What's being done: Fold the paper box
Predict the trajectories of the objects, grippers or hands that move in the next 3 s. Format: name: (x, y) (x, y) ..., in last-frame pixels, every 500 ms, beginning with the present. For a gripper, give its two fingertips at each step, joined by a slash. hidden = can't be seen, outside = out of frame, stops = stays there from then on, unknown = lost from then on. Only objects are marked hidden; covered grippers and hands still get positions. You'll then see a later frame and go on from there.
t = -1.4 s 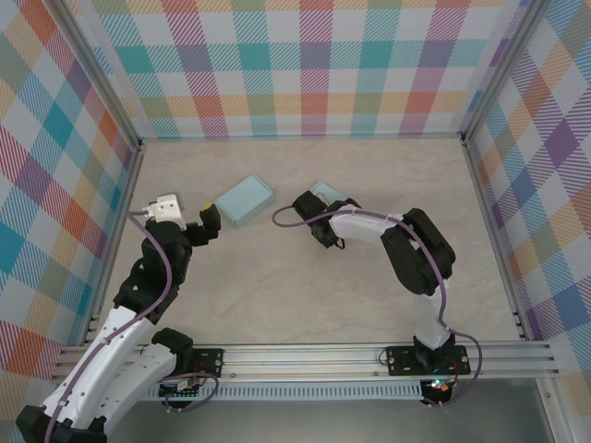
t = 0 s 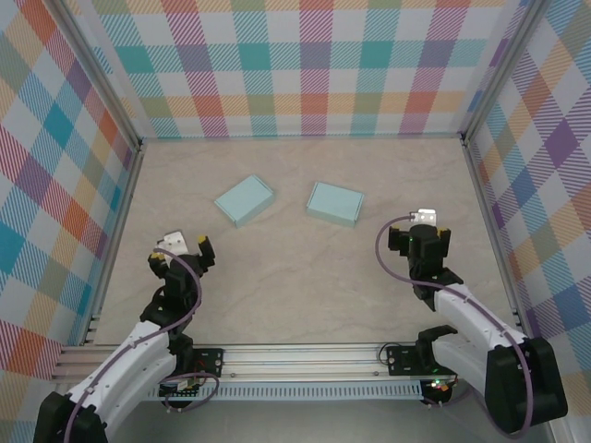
robot's left gripper: (162, 249)/(197, 238) (170, 243)/(203, 236) (194, 226)/(225, 226) (190, 215)/(220, 214) stops
robot's right gripper: (399, 227)/(434, 229) (395, 216)/(429, 217) (392, 213)/(425, 213) (385, 217)/(416, 214) (391, 211)/(421, 210) stops

